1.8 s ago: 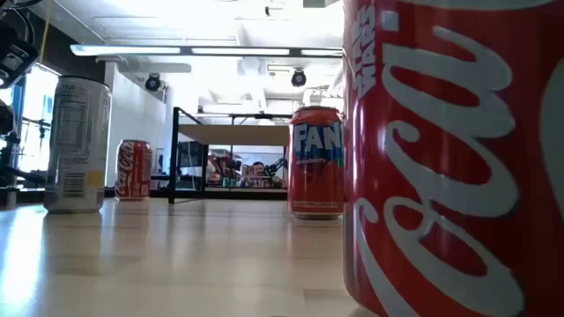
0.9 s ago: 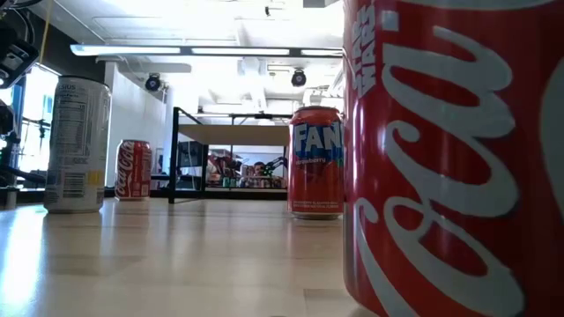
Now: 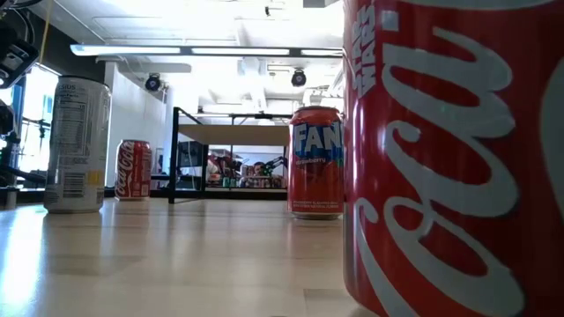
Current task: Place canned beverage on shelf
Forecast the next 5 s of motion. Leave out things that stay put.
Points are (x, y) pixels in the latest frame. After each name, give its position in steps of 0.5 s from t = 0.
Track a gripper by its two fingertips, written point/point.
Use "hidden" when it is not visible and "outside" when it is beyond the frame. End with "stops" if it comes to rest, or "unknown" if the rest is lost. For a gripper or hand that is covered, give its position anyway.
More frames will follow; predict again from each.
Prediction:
robot's right gripper: outside/(460, 9) outside/(460, 9) outside/(460, 9) outside/(460, 9) outside/(460, 9) outside/(460, 9) outside/(462, 7) outside/(464, 3) outside/(467, 27) (467, 2)/(470, 46) (442, 6)/(464, 29)

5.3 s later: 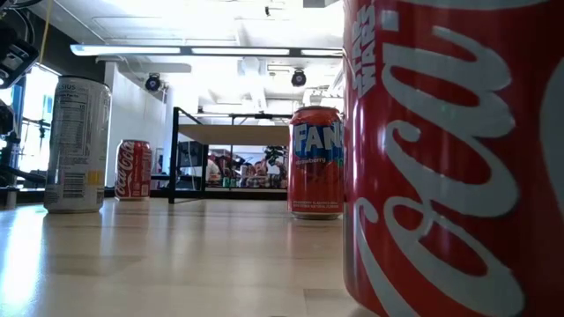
robot's right gripper: (433, 39)/(465, 55) (427, 68)/(461, 78) (411, 88)/(446, 92) (405, 120)/(444, 120) (414, 127)/(453, 125) (416, 140)/(454, 136) (424, 139)/(451, 136) (423, 139)/(445, 137) (445, 126)/(467, 126) (474, 122)/(492, 124) (484, 118)/(491, 120)

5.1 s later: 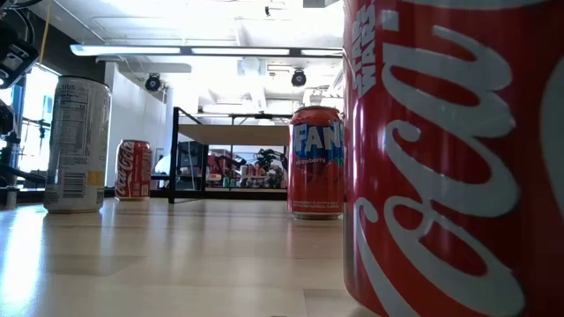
robot's right gripper: (484, 118)/(490, 119) (460, 105)/(466, 108) (390, 95)/(399, 99) (385, 109)/(394, 112) (383, 111)/(392, 113) (384, 117)/(394, 120) (374, 116)/(387, 122) (368, 121)/(390, 125) (366, 116)/(398, 118) (351, 82)/(397, 85) (355, 70)/(409, 77)

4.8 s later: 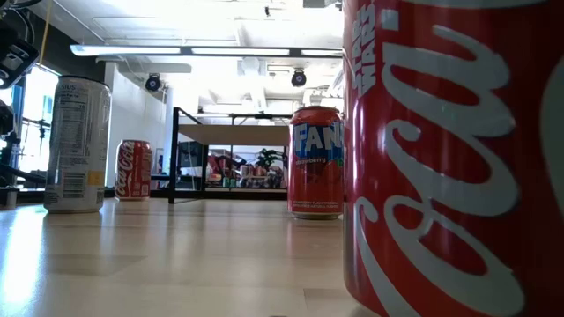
robot's right gripper: (357, 66)/(409, 73) (355, 61)/(412, 74) (356, 84)/(412, 104) (349, 90)/(404, 107) (338, 99)/(389, 111) (337, 105)/(384, 116) (334, 107)/(380, 119) (333, 109)/(383, 122) (331, 117)/(381, 130) (335, 109)/(388, 122) (335, 123)/(388, 131)

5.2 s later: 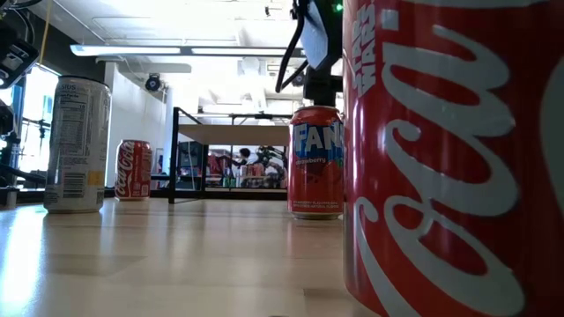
robot's right gripper: (336, 128)/(389, 135) (340, 128)/(389, 134) (346, 129)/(377, 134) (343, 132)/(388, 135) (337, 123)/(388, 128) (338, 127)/(387, 129) (340, 128)/(386, 131) (346, 129)/(376, 131) (347, 127)/(380, 130) (351, 121)/(381, 124) (350, 81)/(379, 86)

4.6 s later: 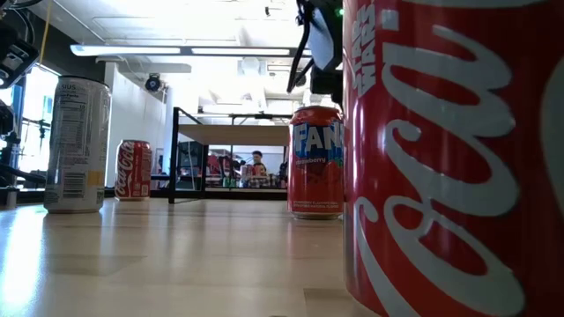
silver slim beverage can: hidden hidden hidden (354, 55) (354, 62) (349, 78) (345, 91) (346, 92) (345, 98) stops
robot's right gripper: (352, 117)/(382, 120) (347, 72)/(376, 78) (342, 26)/(368, 31) (340, 33)/(364, 33) (339, 45)/(364, 45) (329, 67)/(352, 68) (327, 74)/(350, 75) (330, 72)/(353, 72) (329, 81)/(351, 83) stops

